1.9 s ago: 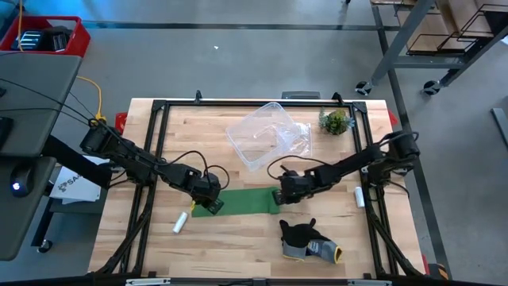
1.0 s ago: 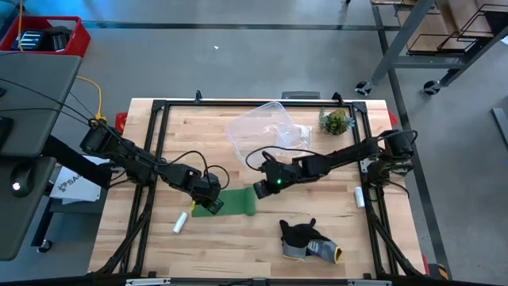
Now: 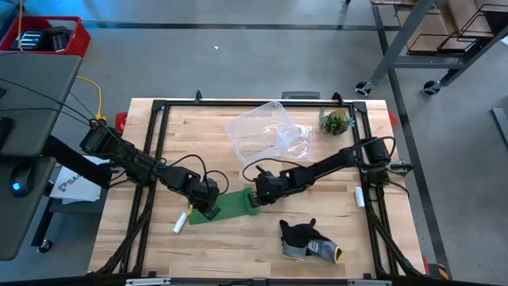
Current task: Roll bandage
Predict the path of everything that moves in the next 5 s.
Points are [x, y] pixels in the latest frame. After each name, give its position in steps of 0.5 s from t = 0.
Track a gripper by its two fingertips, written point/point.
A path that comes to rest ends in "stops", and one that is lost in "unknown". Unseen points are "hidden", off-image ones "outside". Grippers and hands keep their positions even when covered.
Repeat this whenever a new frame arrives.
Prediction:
green bandage: [225, 206] [219, 207] [218, 207] [217, 207] [214, 205] [214, 205] [214, 205] [214, 205] [214, 205] [211, 205] [206, 206]
robot's left gripper: [207, 211]/[207, 211] [207, 211]/[207, 211] [208, 211]/[208, 211] [203, 202]/[203, 202] [189, 198]/[189, 198] [188, 202]/[188, 202] [188, 204]/[188, 204] stops
robot's right gripper: [257, 202]/[257, 202] [238, 199]/[238, 199] [245, 189]/[245, 189] [259, 188]/[259, 188] [256, 196]/[256, 196] [249, 205]/[249, 205] [246, 208]/[246, 208] [245, 202]/[245, 202] [245, 201]/[245, 201] [236, 204]/[236, 204] [218, 194]/[218, 194]

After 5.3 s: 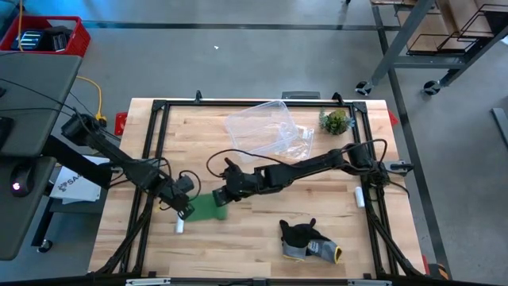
green bandage: [206, 207] [206, 207] [206, 207] [206, 207] [206, 207] [206, 207] [206, 207] [214, 203] [233, 205] [251, 205] [265, 200]
robot's left gripper: [187, 205]/[188, 205] [192, 198]/[192, 198] [194, 194]/[194, 194] stops
robot's right gripper: [218, 196]/[218, 196] [213, 204]/[213, 204] [212, 205]/[212, 205] [220, 199]/[221, 198] [216, 204]/[227, 201] [217, 207]/[227, 204] [221, 204]/[226, 203] [230, 199]/[230, 199] [252, 206]/[252, 206] [264, 200]/[264, 200] [284, 199]/[284, 199]

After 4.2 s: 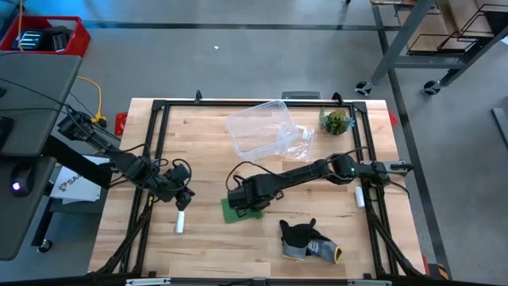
green bandage: [242, 208] [256, 203] [270, 198] [279, 196] stops
robot's left gripper: [194, 194]/[194, 194] [194, 194]/[194, 194] [198, 194]/[198, 194] [224, 194]/[224, 195] [229, 193]/[230, 195] [247, 192]/[247, 194] [270, 198]/[270, 198] [257, 202]/[257, 202] stops
robot's right gripper: [258, 205]/[258, 205] [277, 195]/[277, 195] [291, 198]/[291, 198] [293, 197]/[293, 197] [289, 197]/[298, 196] [301, 194]/[311, 191] [319, 195]/[319, 195] [300, 199]/[300, 199] [295, 196]/[295, 196] [293, 198]/[293, 198] [289, 198]/[289, 198]

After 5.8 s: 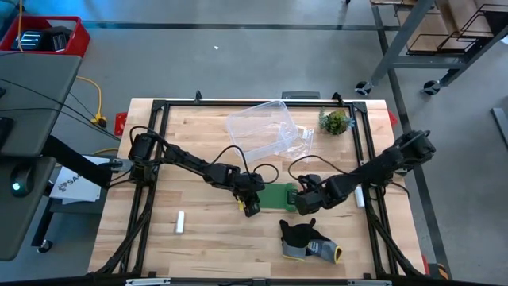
green bandage: [278, 196] [271, 195] [270, 195] [267, 195] [262, 196] [261, 196] [258, 196] stops
robot's left gripper: [257, 203]/[257, 203] [257, 202]/[257, 202] [252, 202]/[252, 202] [253, 202]/[253, 202] [251, 202]/[251, 202] [245, 199]/[245, 199] [242, 202]/[242, 202] [243, 201]/[243, 201] [242, 201]/[242, 201] [238, 198]/[238, 198] [221, 190]/[221, 190]
robot's right gripper: [299, 201]/[299, 201] [281, 196]/[281, 196] [288, 195]/[288, 195] [282, 196]/[282, 196] [270, 193]/[270, 193] [281, 196]/[281, 196] [275, 194]/[275, 194] [264, 189]/[264, 189] [274, 202]/[274, 202] [271, 200]/[271, 200] [267, 194]/[267, 194]

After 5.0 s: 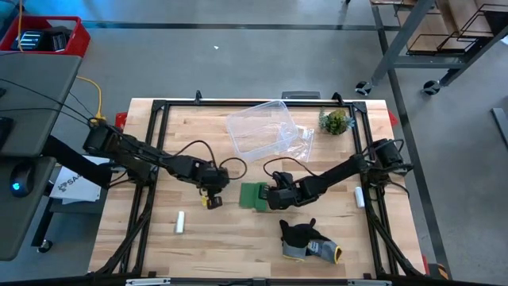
green bandage: [254, 196] [239, 195] [225, 193] stops
robot's left gripper: [221, 190]/[221, 190] [217, 189]/[217, 189] [219, 188]/[219, 188] [225, 189]/[225, 189] [231, 188]/[231, 188] [222, 172]/[222, 172] [221, 159]/[222, 163] [220, 155]/[223, 161] [220, 155]/[223, 160] [220, 153]/[223, 158] [222, 150]/[225, 156]
robot's right gripper: [267, 194]/[267, 194] [252, 193]/[252, 193] [251, 186]/[251, 186] [256, 197]/[256, 197] [256, 198]/[256, 198] [290, 172]/[290, 172] [304, 156]/[308, 154] [306, 151]/[316, 151] [306, 146]/[314, 148] [305, 152]/[307, 152] [317, 158]/[317, 158]

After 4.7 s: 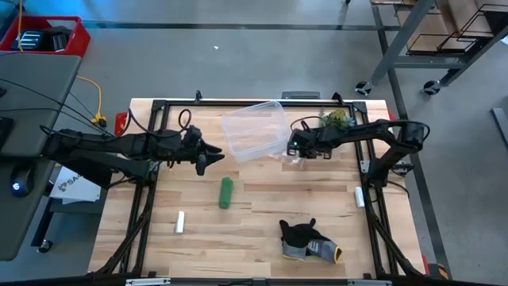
clear plastic container: [257, 131] [260, 134] [261, 136] [262, 136] [262, 136] [271, 139] [276, 145] stops
small clear plastic bag: [289, 148] [296, 154] [301, 157] [301, 156] [301, 155] [314, 159] [327, 149] [289, 136] [261, 145] [251, 150] [246, 146]
robot's left gripper: [222, 151]/[224, 156] [222, 152]/[224, 159] [221, 152]/[224, 159] [221, 151]/[223, 158] [219, 153]/[222, 159] [222, 149]/[224, 156] [220, 143]/[223, 149] [213, 123]/[211, 128] [208, 135]/[203, 142] [221, 144]/[221, 153] [231, 140]/[233, 147]
robot's right gripper: [303, 156]/[304, 156] [327, 153]/[327, 153] [319, 163]/[321, 163] [312, 166]/[322, 168] [307, 164]/[314, 166] [335, 167]/[335, 167] [345, 162]/[345, 162] [308, 125]/[308, 125] [272, 154]/[272, 154] [263, 148]/[263, 148] [259, 135]/[259, 135]

